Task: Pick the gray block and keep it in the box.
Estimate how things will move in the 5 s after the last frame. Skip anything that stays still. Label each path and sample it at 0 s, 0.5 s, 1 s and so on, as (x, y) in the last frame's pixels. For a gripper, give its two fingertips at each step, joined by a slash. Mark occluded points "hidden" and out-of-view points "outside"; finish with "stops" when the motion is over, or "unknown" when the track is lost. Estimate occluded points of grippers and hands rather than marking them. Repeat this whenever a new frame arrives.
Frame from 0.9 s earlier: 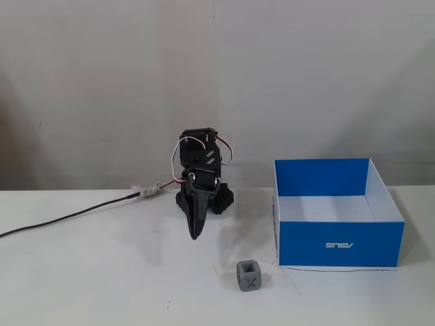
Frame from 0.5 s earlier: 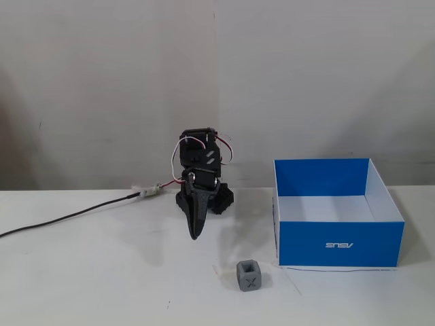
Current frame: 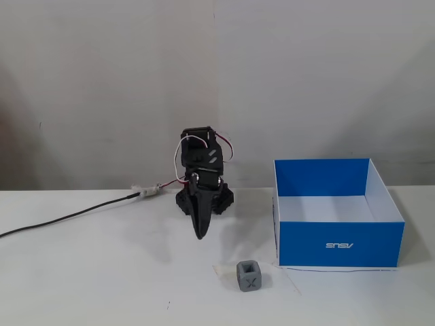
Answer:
gray block: (249, 276) (249, 276) (249, 276) (256, 256) (269, 223) (282, 191) (297, 178) (302, 211) (303, 219) stops
gripper: (208, 237)/(208, 237) (239, 228)/(239, 228) (254, 250)/(265, 270) (247, 262)/(252, 282) (247, 259)/(250, 269) (271, 194)/(278, 197) (296, 172)/(308, 173) (291, 174)/(298, 173) (216, 209)/(216, 209) (205, 253)/(205, 253) (196, 249)/(196, 249)

